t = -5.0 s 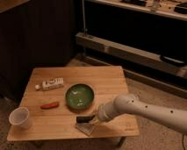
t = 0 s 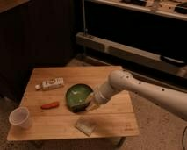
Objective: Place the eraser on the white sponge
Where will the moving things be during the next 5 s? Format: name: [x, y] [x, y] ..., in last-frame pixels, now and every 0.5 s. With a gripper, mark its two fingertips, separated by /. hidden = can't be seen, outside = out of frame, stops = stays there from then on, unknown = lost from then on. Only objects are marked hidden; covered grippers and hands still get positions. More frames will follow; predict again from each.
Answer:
black eraser: [80, 108] [80, 108] [80, 108] [80, 108] [80, 108] [80, 108] [78, 114] [77, 117] [79, 122] [81, 127] [84, 132]
robot's right gripper: [86, 108]/[85, 103] [86, 109]/[85, 103] [86, 109]/[84, 103] [86, 109]/[84, 103] [85, 109]/[84, 103] [86, 110]/[84, 104] [84, 116]/[82, 110] [83, 117]/[82, 111] [85, 117]/[83, 111] [89, 130]/[87, 124] [89, 133]/[87, 127]

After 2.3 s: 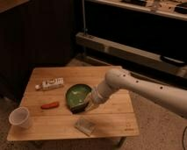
black eraser: [80, 108] [79, 112] [77, 116] [78, 120] [80, 125] [83, 130] [83, 131] [83, 130] [83, 129] [83, 128] [83, 127]
robot's right gripper: [85, 109]/[84, 103] [85, 112]/[84, 106] [83, 119]/[81, 113] [85, 114]/[83, 108] [87, 125]/[85, 119] [89, 133]/[88, 127] [88, 130]/[87, 124] [88, 129]/[86, 123] [88, 128]/[86, 122] [88, 127]/[86, 122] [88, 130]/[86, 119]

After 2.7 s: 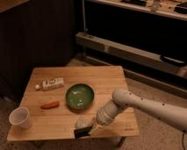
black eraser: [84, 132] [83, 131] [83, 130] [83, 129] [83, 127] [83, 126] [83, 125] [83, 124] [82, 122] [82, 121] [82, 120]
robot's right gripper: [89, 133]/[87, 127] [89, 129]/[87, 123] [88, 128]/[87, 123] [88, 127]/[86, 122] [88, 128]/[86, 121] [88, 128]/[86, 119] [87, 125]/[86, 120] [87, 124]/[86, 120] [87, 122]/[86, 118] [87, 121]/[86, 117] [87, 120]/[86, 116]

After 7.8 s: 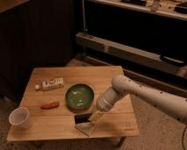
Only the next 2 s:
black eraser: [84, 118] [86, 120] [84, 123] stops
robot's right gripper: [88, 118]/[88, 115] [89, 120]/[88, 117] [87, 122]/[86, 119] [87, 124]/[86, 121] [88, 126]/[85, 118]

